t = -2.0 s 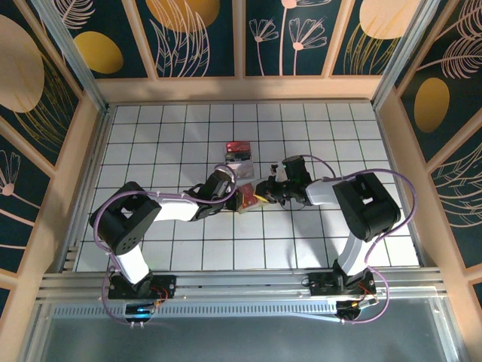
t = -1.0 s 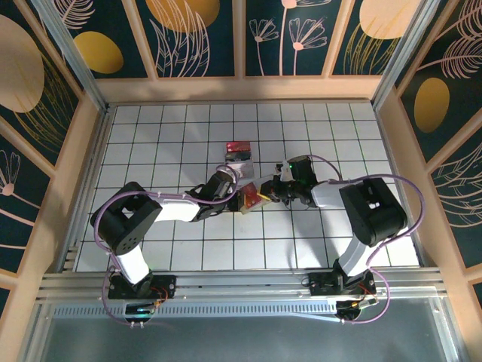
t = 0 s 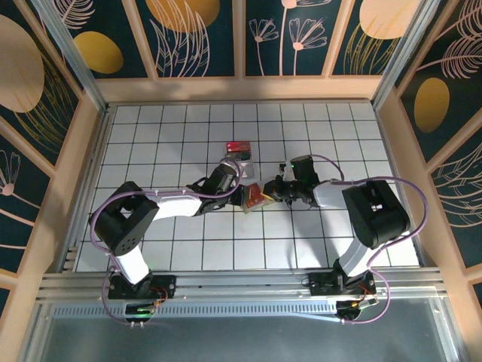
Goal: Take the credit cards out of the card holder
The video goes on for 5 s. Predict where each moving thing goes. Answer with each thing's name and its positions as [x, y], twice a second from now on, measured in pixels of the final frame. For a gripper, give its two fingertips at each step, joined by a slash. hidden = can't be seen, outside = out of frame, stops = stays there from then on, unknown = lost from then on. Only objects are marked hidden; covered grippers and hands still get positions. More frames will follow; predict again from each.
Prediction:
red credit card: [253, 195] [253, 195] [252, 195] [249, 195] [251, 195] [253, 194] [256, 192] [264, 181] [271, 170] [264, 150] [255, 152]
robot's left gripper: [243, 190]/[248, 191] [245, 193]/[248, 193] [245, 193]/[247, 193] [244, 192]/[245, 192] [244, 192]/[247, 192] [245, 192]/[247, 192] [244, 193]/[246, 193] [241, 193]/[247, 193] [235, 175]/[249, 175] [240, 154]/[249, 152] [250, 150]/[256, 150]
robot's right gripper: [262, 190]/[262, 190] [260, 188]/[261, 189] [256, 188]/[259, 190] [251, 191]/[254, 194] [254, 192]/[255, 193] [258, 188]/[259, 190] [265, 190]/[265, 190] [275, 184]/[275, 184] [277, 166]/[277, 166] [272, 150]/[272, 150] [264, 152]/[264, 152]

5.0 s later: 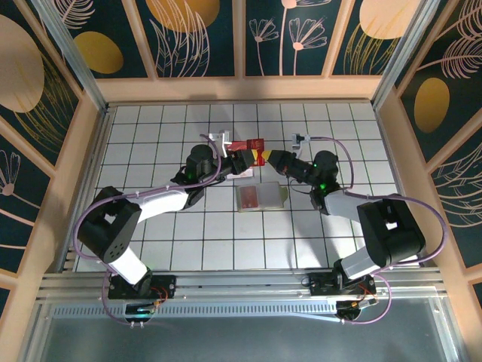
red credit card: [255, 152] [257, 148] [244, 140] [236, 137] stops
robot's left gripper: [250, 150]/[256, 150] [254, 144]/[254, 144] [237, 133]/[237, 133] [235, 137]/[235, 137] [237, 141]/[237, 141] [239, 140]/[239, 140] [238, 141]/[238, 141] [238, 133]/[239, 138] [227, 121]/[235, 134] [187, 124]/[213, 136] [164, 149]/[189, 143]
robot's right gripper: [264, 152]/[264, 152] [263, 151]/[266, 152] [282, 148]/[291, 151] [295, 148]/[307, 153] [301, 147]/[314, 153] [301, 147]/[314, 153] [301, 147]/[315, 154] [291, 149]/[313, 158] [267, 158]/[292, 161] [254, 176]/[273, 175] [240, 192]/[256, 189]

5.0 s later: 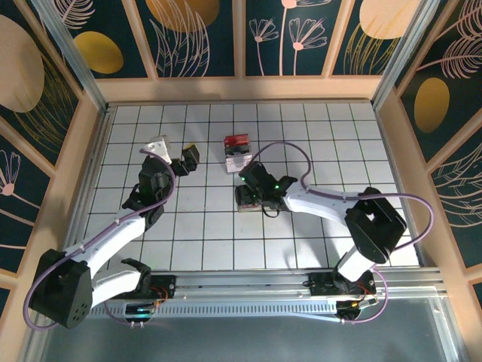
robot's left gripper: [164, 149]/[189, 143] [160, 150]/[183, 140] [161, 152]/[184, 142] [161, 151]/[184, 140] [159, 148]/[182, 138] [161, 148]/[185, 139] [185, 161]/[212, 160] [210, 183]/[235, 187] [214, 188]/[239, 193] stops
robot's right gripper: [240, 192]/[256, 189] [238, 198]/[253, 194] [242, 200]/[255, 196] [246, 197]/[255, 195] [256, 190]/[267, 188] [272, 193]/[282, 192] [282, 182]/[291, 183] [266, 181]/[271, 182] [256, 186]/[260, 186] [254, 191]/[258, 192] [252, 192]/[256, 193]

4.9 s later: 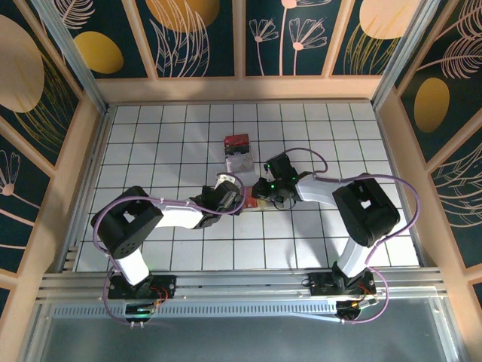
red credit card: [249, 197] [249, 197] [248, 196] [249, 195] [251, 193] [256, 190] [265, 183] [272, 170] [267, 161] [263, 153] [259, 147]
robot's left gripper: [214, 190]/[239, 195] [216, 189]/[239, 195] [218, 190]/[238, 195] [218, 190]/[239, 195] [218, 190]/[239, 194] [218, 190]/[239, 194] [215, 186]/[238, 189] [218, 169]/[244, 167] [228, 149]/[248, 145] [247, 146]/[255, 144] [256, 146]/[258, 146]
robot's right gripper: [252, 192]/[256, 193] [251, 192]/[255, 193] [249, 191]/[253, 192] [248, 189]/[251, 190] [253, 188]/[255, 189] [259, 187]/[259, 187] [269, 181]/[269, 181] [279, 164]/[279, 164] [274, 151]/[274, 151] [269, 148]/[269, 148] [267, 149]/[267, 149]

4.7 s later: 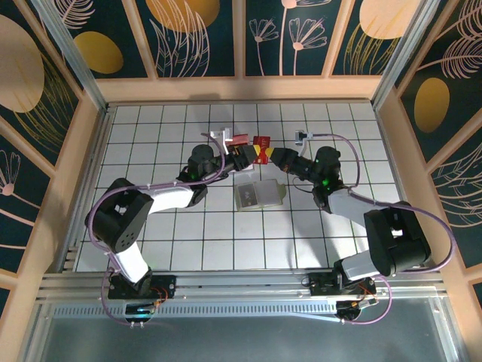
red credit card: [261, 150] [258, 145] [253, 139] [240, 131] [237, 136] stops
robot's left gripper: [252, 146]/[258, 145] [258, 145]/[258, 145] [251, 133]/[251, 133] [239, 124]/[239, 124] [238, 133]/[238, 133] [237, 137]/[237, 137] [238, 137]/[238, 137] [237, 137]/[237, 137] [237, 133]/[238, 135] [235, 130]/[237, 135] [233, 124]/[237, 135]
robot's right gripper: [268, 148]/[268, 148] [267, 148]/[268, 148] [271, 147]/[276, 148] [284, 143]/[293, 146] [294, 142]/[305, 146] [296, 143]/[308, 148] [296, 144]/[307, 149] [296, 144]/[307, 149] [296, 144]/[306, 149] [295, 145]/[306, 149] [292, 147]/[303, 151]

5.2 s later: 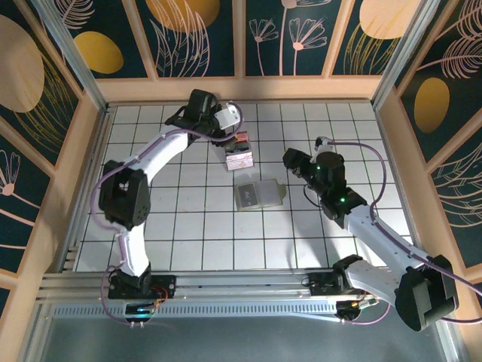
robot's left gripper: [226, 115]/[235, 133] [202, 112]/[224, 132] [180, 128]/[207, 134] [167, 142]/[191, 136] [161, 145]/[184, 134] stops
robot's right gripper: [289, 148]/[301, 152] [274, 151]/[290, 154] [263, 167]/[279, 167] [247, 185]/[262, 183] [235, 195]/[248, 191] [237, 200]/[252, 195] [239, 200]/[254, 195] [238, 200]/[254, 195] [239, 201]/[252, 196] [241, 198]/[248, 196] [243, 196]/[254, 193]

